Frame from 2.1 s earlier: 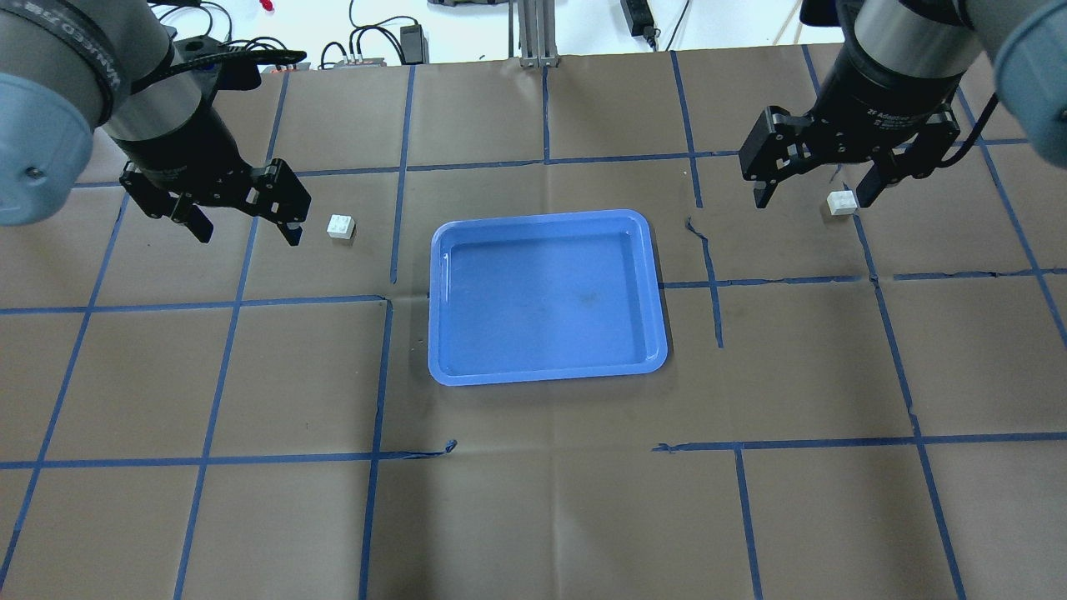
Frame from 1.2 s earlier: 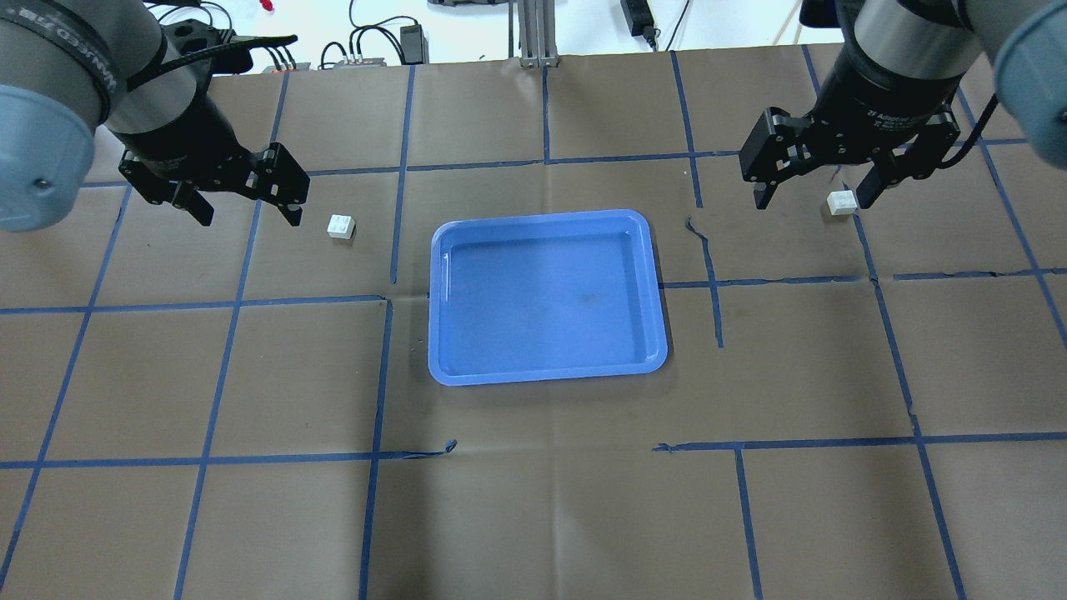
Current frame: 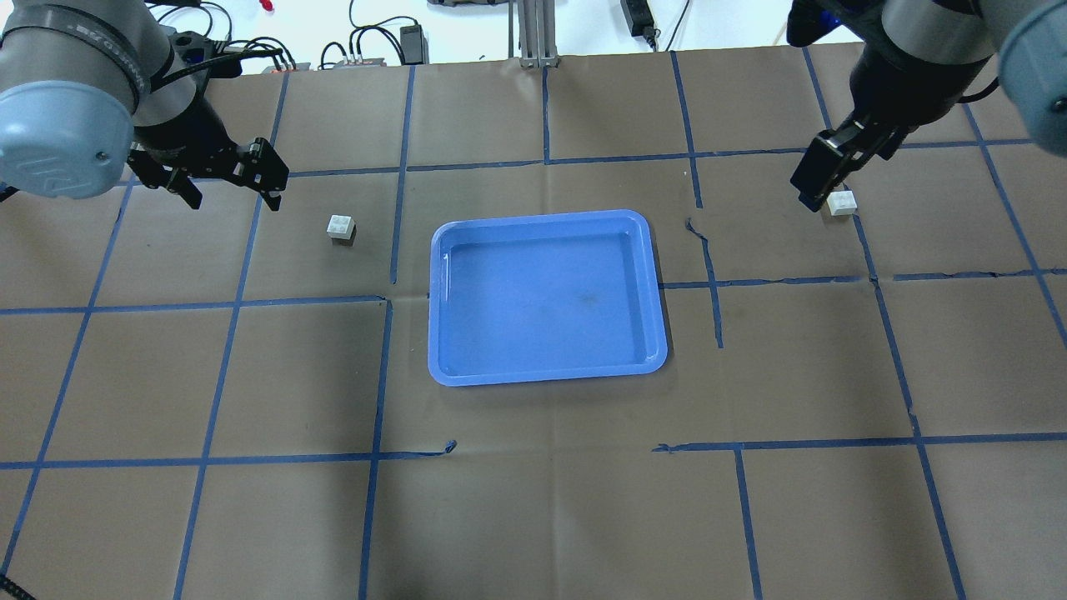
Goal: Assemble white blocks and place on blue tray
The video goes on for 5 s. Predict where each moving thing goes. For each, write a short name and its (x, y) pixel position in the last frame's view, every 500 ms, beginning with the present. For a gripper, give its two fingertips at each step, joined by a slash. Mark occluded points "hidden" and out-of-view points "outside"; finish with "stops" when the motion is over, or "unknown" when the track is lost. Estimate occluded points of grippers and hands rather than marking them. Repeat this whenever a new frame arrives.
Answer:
small white block: (340, 227) (340, 227) (340, 227) hidden (340, 227) (340, 227) (340, 227) (339, 225) (382, 223) (441, 219) hidden
robot's left gripper: (217, 194)/(285, 194) (258, 179)/(316, 181) (291, 218)/(347, 225) (298, 245)/(352, 253) (303, 235)/(356, 243) (305, 221)/(356, 230) (311, 219)/(358, 227) (326, 227)/(353, 231) (333, 214)/(353, 217) (414, 215)/(435, 216) (502, 251)/(524, 251)
robot's right gripper: (832, 200)/(890, 149) (942, 182)/(955, 118) (977, 134)/(961, 71) (940, 138)/(921, 80) (897, 182)/(879, 131) (865, 213)/(846, 166) (857, 224)/(837, 178) (852, 219)/(839, 188) (850, 213)/(841, 190) (854, 203)/(846, 185) (861, 193)/(852, 174)

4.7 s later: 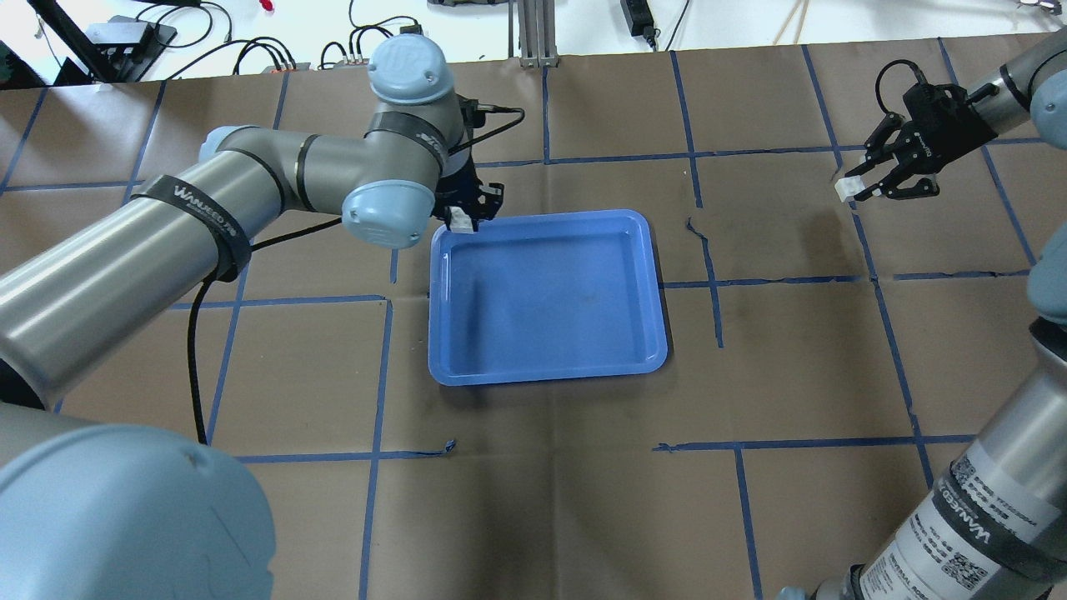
small white block: (460, 218) hidden hidden hidden hidden hidden hidden (530, 303) stops
small white block: (849, 188) (839, 199) (829, 209) (815, 220) (789, 232) (767, 237) (737, 247) (715, 252) (682, 253) (618, 266) (585, 280)
robot's left gripper: (450, 223)/(472, 224) (516, 264)/(539, 265) (525, 277)/(546, 283) (524, 270)/(535, 289) (522, 290)/(525, 310) (524, 294)/(527, 314) (524, 276)/(530, 322) (495, 237)/(505, 294) (379, 212)/(408, 274) (273, 216)/(353, 251) (253, 229)/(349, 237)
robot's right gripper: (858, 198)/(850, 179) (858, 192)/(850, 173) (841, 208)/(834, 188) (823, 231)/(818, 209) (794, 243)/(791, 221) (764, 250)/(760, 229) (741, 258)/(739, 237) (724, 262)/(722, 241) (670, 264)/(669, 243) (607, 273)/(607, 252) (586, 293)/(587, 272)

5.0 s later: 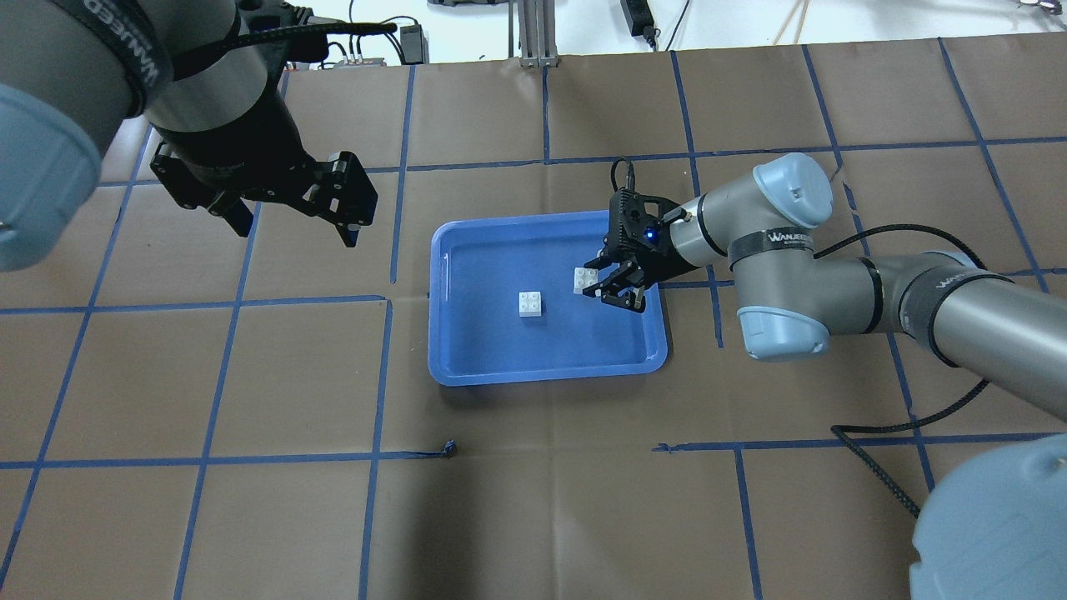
small white block: (585, 280) (572, 286) (564, 291) (556, 296) (552, 300) stops
robot's left gripper: (253, 229)/(349, 237) (245, 218)/(339, 215) (264, 186)/(349, 178) (269, 158)/(352, 149) (283, 184)/(363, 177) (288, 189)/(367, 182) (288, 192)/(366, 185) (286, 191)/(365, 183) (285, 194)/(364, 187) (284, 195)/(364, 188) (281, 207)/(361, 199)
robot's right gripper: (586, 293)/(587, 272) (576, 297)/(578, 277) (565, 301)/(566, 281) (560, 306)/(561, 285) (555, 311)/(557, 290) (554, 313)/(555, 293) stops

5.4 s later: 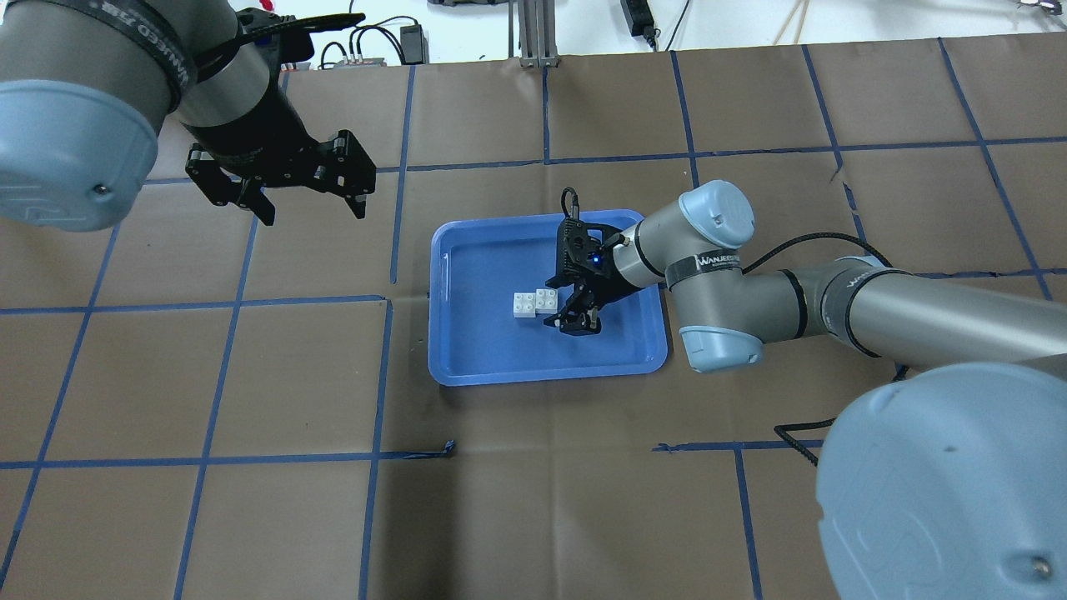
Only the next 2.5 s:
robot's right gripper: (549, 321)/(551, 287) (551, 323)/(553, 280) (570, 300)/(577, 246) (623, 253)/(649, 204) (698, 210)/(758, 181) (748, 181)/(837, 181)

